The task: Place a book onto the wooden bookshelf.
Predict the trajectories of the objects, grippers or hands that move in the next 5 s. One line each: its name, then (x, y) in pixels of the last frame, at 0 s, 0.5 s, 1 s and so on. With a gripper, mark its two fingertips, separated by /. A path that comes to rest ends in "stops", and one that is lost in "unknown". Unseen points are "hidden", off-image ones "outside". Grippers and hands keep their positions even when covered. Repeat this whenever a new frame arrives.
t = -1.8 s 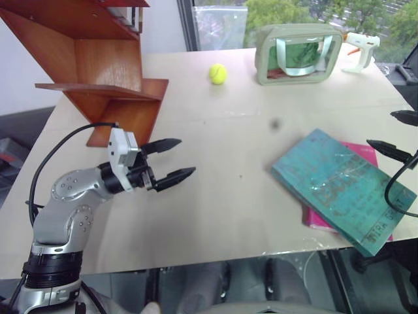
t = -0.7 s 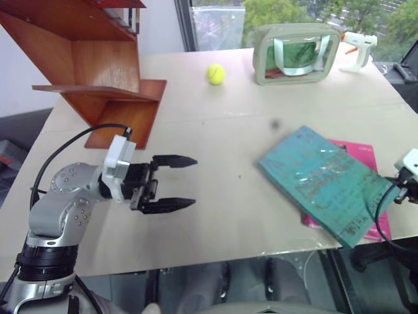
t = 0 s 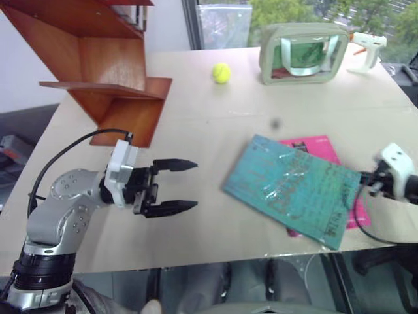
teal book: (293, 186) (293, 186) (293, 186) (293, 186) (289, 185) (280, 185) (259, 188) (259, 188) (252, 184) (245, 181) (231, 180)
pink book: (319, 184) (319, 184) (319, 184) (319, 184) (314, 183) (304, 182) (284, 183) (284, 183) (272, 177) (261, 170) (257, 167)
left gripper: (198, 165)/(198, 203) (202, 172)/(201, 209) (201, 176)/(202, 212) (196, 180)/(198, 216) (194, 180)/(196, 215) (192, 177)/(195, 213) (193, 177)/(196, 213) (195, 173)/(199, 210) (195, 173)/(199, 210) (193, 173)/(196, 208) (188, 167)/(191, 201)
right gripper: (342, 175)/(341, 179) (358, 168)/(357, 170) (289, 190)/(288, 193) (307, 162)/(307, 165) (323, 168)/(323, 171) (325, 181)/(324, 184) (305, 177)/(304, 180) (351, 215)/(351, 218) (319, 205)/(319, 208) (310, 214)/(310, 217) (275, 222)/(275, 226)

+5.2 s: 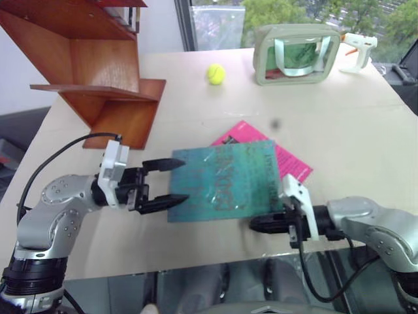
teal book: (224, 181) (216, 180) (212, 179) (211, 180) (210, 180) (217, 172) (221, 171) (214, 173) (213, 173) (213, 172) (218, 168)
left gripper: (186, 163)/(189, 196) (181, 164)/(186, 195) (168, 172)/(175, 201) (145, 191)/(153, 218) (128, 206)/(137, 233) (130, 203)/(142, 230) (144, 198)/(154, 223) (149, 205)/(157, 233) (152, 215)/(160, 242) (156, 211)/(165, 235) (164, 212)/(175, 229)
right gripper: (250, 222)/(250, 226) (252, 220)/(252, 224) (252, 202)/(251, 211) (248, 165)/(245, 185) (238, 133)/(234, 161) (251, 128)/(247, 152) (271, 136)/(263, 157) (269, 158)/(266, 171) (246, 161)/(245, 173) (235, 151)/(233, 159) (258, 159)/(253, 181)

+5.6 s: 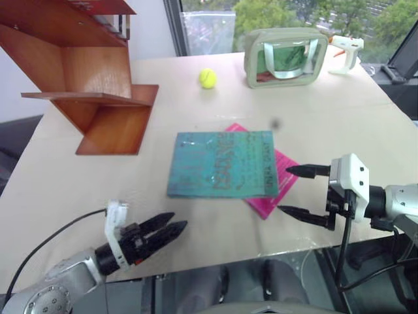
teal book: (224, 164) (226, 158) (228, 150) (238, 158) (236, 158) (236, 158) (237, 156) (230, 130) (202, 71) (136, 43) (87, 64)
left gripper: (174, 214)/(187, 222) (186, 191)/(196, 188) (195, 162)/(200, 155) (203, 161)/(209, 152) (204, 173)/(209, 164) (208, 173)/(213, 159) (211, 170)/(213, 159) (204, 144)/(206, 138) (168, 84)/(173, 80) (99, 51)/(104, 46) (66, 71)/(69, 63)
right gripper: (285, 169)/(277, 207) (292, 166)/(281, 202) (298, 164)/(285, 200) (295, 161)/(280, 198) (291, 157)/(275, 194) (289, 159)/(275, 198) (294, 155)/(278, 196) (295, 150)/(279, 189) (299, 133)/(283, 171) (296, 118)/(281, 155) (281, 99)/(265, 138)

